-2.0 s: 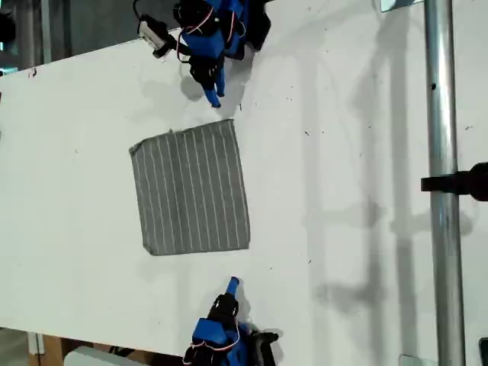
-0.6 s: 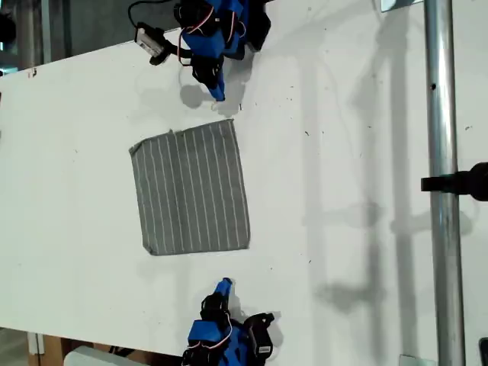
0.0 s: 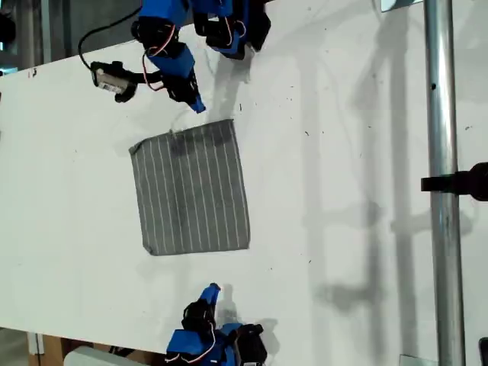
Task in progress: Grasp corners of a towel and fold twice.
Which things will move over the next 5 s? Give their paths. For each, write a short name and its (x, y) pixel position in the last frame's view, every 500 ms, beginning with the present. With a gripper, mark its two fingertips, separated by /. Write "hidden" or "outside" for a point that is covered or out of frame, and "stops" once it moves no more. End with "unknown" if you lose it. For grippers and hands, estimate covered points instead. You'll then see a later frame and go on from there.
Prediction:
grey striped towel: (191, 190) (191, 190) (191, 190) (191, 190) (191, 190) (190, 189) (190, 188) (190, 188) (190, 188) (194, 187) (201, 186)
robot's left gripper: (215, 281)/(215, 281) (198, 247)/(198, 248) (198, 242)/(195, 251) (199, 244)/(192, 260) (199, 244)/(193, 260) (199, 244)/(193, 260) (202, 239)/(196, 255) (216, 232)/(208, 248) (236, 229)/(229, 246) (239, 230)/(238, 231) (247, 231)/(247, 232)
robot's right gripper: (198, 104)/(198, 105) (180, 123)/(180, 123) (182, 122)/(183, 123) (184, 117)/(198, 137) (208, 123)/(222, 140) (214, 126)/(219, 133) (213, 128)/(214, 128) (213, 128)/(214, 128) (214, 128)/(214, 128) (215, 129)/(215, 129) (227, 127)/(227, 127)

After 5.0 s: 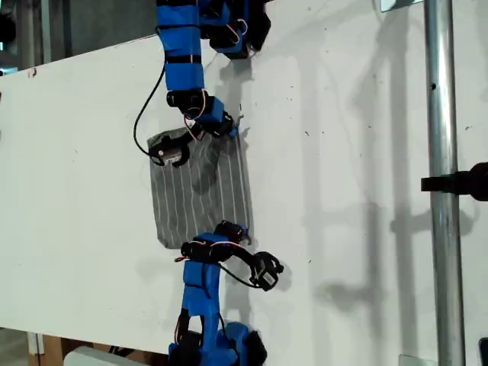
grey striped towel: (201, 186) (219, 188) (205, 187) (195, 186) (199, 187) stops
robot's left gripper: (247, 231)/(247, 232) (267, 246)/(266, 247) (205, 237)/(205, 238) (185, 237)/(184, 238) (208, 237)/(208, 238) (207, 242)/(205, 245) (198, 257)/(196, 262) (225, 279)/(225, 280) (244, 278)/(244, 278) stops
robot's right gripper: (227, 127)/(227, 127) (252, 125)/(252, 126) (187, 130)/(187, 130) (174, 129)/(174, 129) (206, 127)/(206, 127) (201, 120)/(203, 123) (189, 98)/(194, 116) (212, 97)/(210, 109) (240, 91)/(239, 103) (235, 92)/(234, 103) (198, 112)/(202, 131)

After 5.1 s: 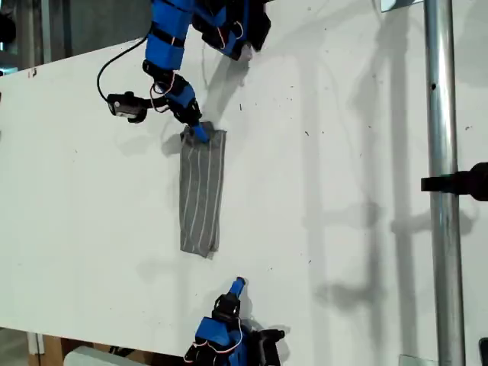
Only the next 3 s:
grey striped towel: (201, 188) (200, 192) (203, 181) (207, 169) (210, 160) (209, 162) (209, 164)
robot's right gripper: (197, 115)/(201, 135) (195, 127)/(197, 148) (191, 136)/(191, 137) (194, 91)/(194, 92) (195, 150)/(195, 151) (173, 178)/(172, 193) (190, 113)/(190, 113)

